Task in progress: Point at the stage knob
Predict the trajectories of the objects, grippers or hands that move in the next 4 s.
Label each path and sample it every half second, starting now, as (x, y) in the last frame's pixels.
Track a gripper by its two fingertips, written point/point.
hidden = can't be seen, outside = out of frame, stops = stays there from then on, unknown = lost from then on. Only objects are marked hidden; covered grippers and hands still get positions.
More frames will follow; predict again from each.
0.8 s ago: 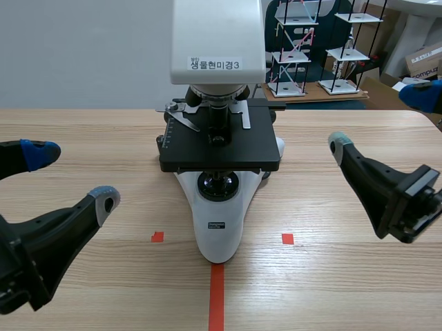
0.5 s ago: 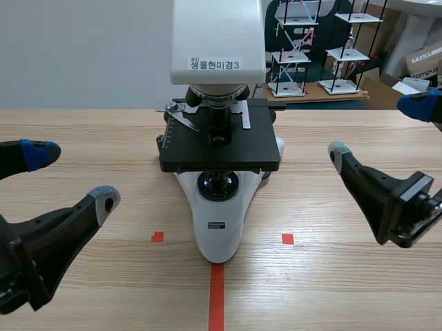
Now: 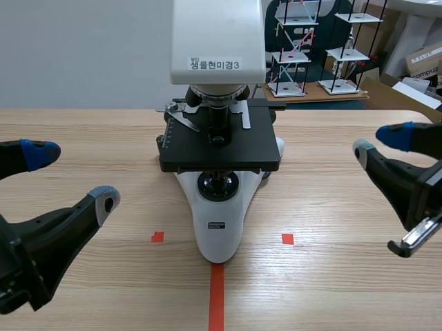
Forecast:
robot's right gripper: (364, 150)/(384, 136) (382, 185)/(382, 184) (333, 155)/(333, 155) (294, 145)/(294, 145) stops

